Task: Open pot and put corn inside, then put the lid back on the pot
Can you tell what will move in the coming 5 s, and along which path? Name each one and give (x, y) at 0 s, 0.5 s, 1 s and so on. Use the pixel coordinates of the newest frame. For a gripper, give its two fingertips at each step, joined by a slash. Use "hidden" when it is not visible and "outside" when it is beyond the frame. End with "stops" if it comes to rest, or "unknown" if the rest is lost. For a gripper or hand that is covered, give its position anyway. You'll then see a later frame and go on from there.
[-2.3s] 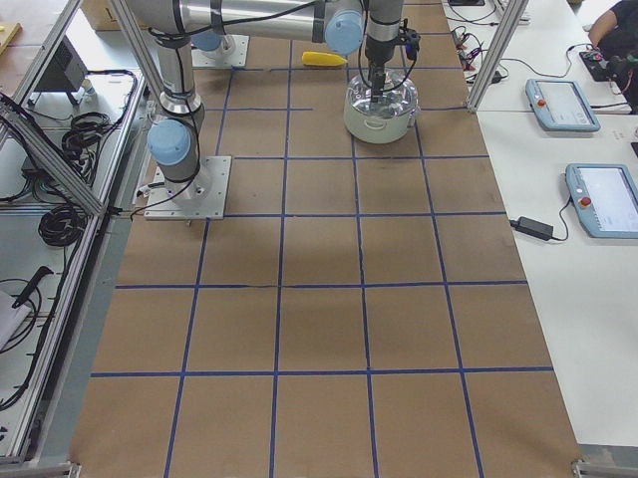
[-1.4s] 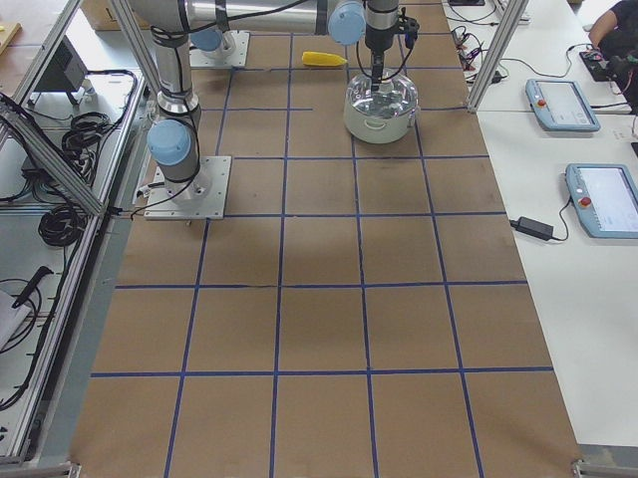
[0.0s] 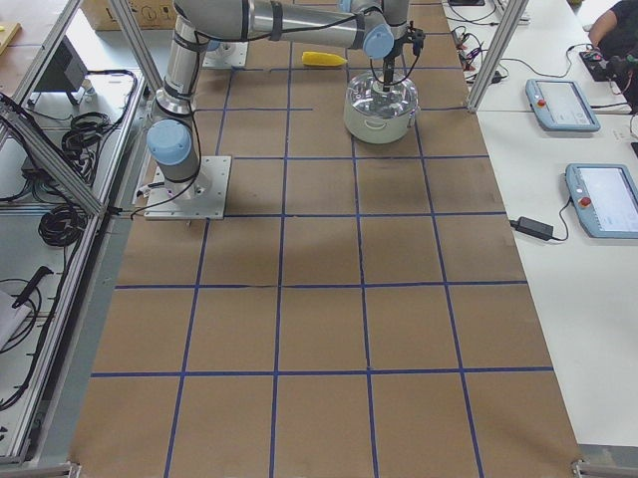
glass pot lid: (382, 93) (382, 93) (382, 93) (381, 92) (380, 92) (381, 90) (383, 94) (384, 98) (382, 104) (380, 110) (377, 115)
right gripper: (386, 91)/(386, 80) (386, 91)/(386, 80) (386, 91)/(386, 81) (385, 89)/(385, 80) (385, 87)/(385, 80) (387, 83)/(387, 77) (389, 89)/(389, 82) (392, 94)/(391, 87) (389, 100)/(389, 93) (387, 106)/(387, 99) (384, 111)/(384, 104)
left gripper: outside outside outside outside (323, 16)/(323, 9) (322, 22)/(322, 15) (321, 34)/(321, 27) (320, 46)/(320, 38) (321, 53)/(321, 46) (323, 61)/(323, 54) (324, 54)/(324, 48)

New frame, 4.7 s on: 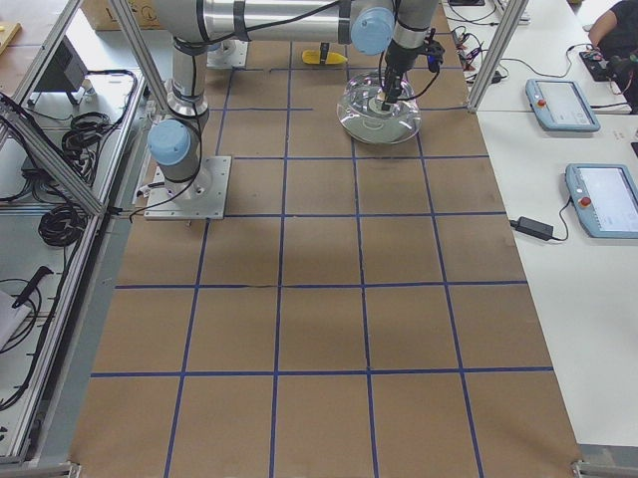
glass pot lid: (379, 113) (376, 116) (373, 119) (368, 123) (364, 126) (364, 125) (364, 124) (368, 112) (374, 98) (380, 87) (381, 89)
yellow corn cob: (324, 59) hidden hidden hidden (362, 62) (368, 80) (375, 97) (377, 103) stops
right gripper: (386, 109)/(386, 102) (383, 112)/(383, 105) (379, 116)/(379, 108) (374, 120)/(374, 112) (370, 123)/(370, 115) (370, 122)/(370, 114) (370, 121)/(370, 113) (373, 109)/(373, 101) (378, 93)/(378, 86) (386, 81)/(386, 75) (387, 84)/(387, 78)
left gripper: (323, 64)/(323, 57) (325, 49)/(325, 43) (327, 37)/(327, 31) (346, 51)/(346, 45) (363, 65)/(363, 59) (369, 81)/(369, 73) (376, 96)/(376, 88) (375, 82)/(375, 73) (369, 52)/(369, 44) (356, 22)/(356, 15) outside

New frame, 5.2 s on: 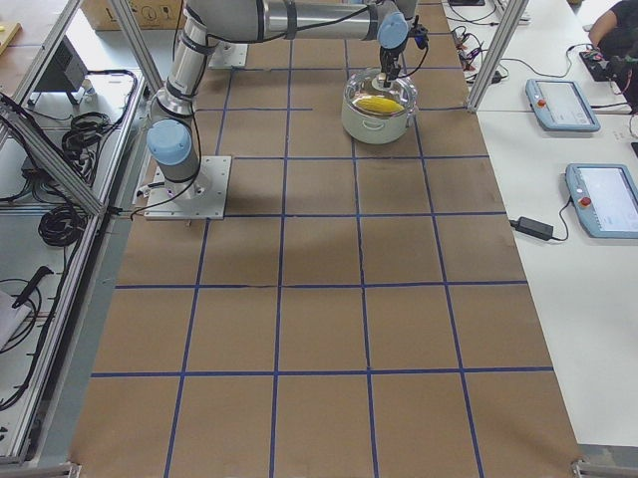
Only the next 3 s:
right gripper: (387, 87)/(387, 80) (393, 81)/(392, 72) (399, 75)/(397, 64) (397, 79)/(395, 68) (387, 92)/(386, 81) (378, 105)/(377, 94) (373, 112)/(373, 101)

